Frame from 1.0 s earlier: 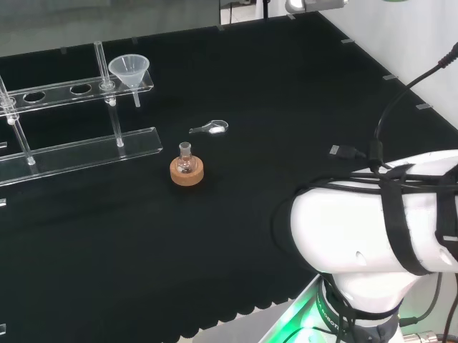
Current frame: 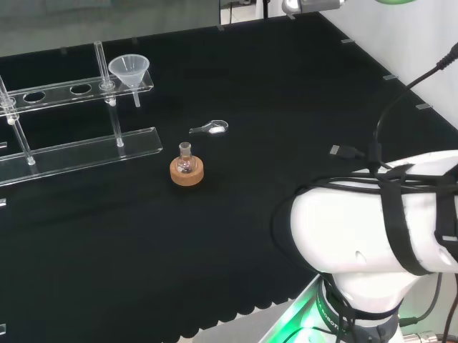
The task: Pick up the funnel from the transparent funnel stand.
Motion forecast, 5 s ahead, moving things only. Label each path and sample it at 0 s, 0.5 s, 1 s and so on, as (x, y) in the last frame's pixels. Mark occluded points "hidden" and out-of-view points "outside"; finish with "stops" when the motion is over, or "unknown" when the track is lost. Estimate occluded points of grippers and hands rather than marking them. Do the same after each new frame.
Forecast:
robot's hand: outside outside outside outside (129, 3) (114, 22) (103, 42) (101, 52) (105, 57) (109, 62) (113, 64)

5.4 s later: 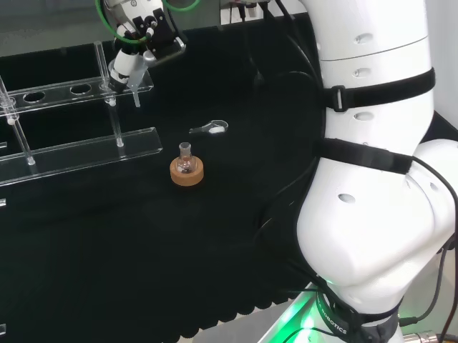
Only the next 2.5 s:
translucent plastic funnel: (130, 74) (130, 74) (130, 74) (130, 71) (128, 60) (126, 49)
robot's hand: (110, 66) (112, 69) (113, 68) (116, 70) (125, 71) (122, 47)

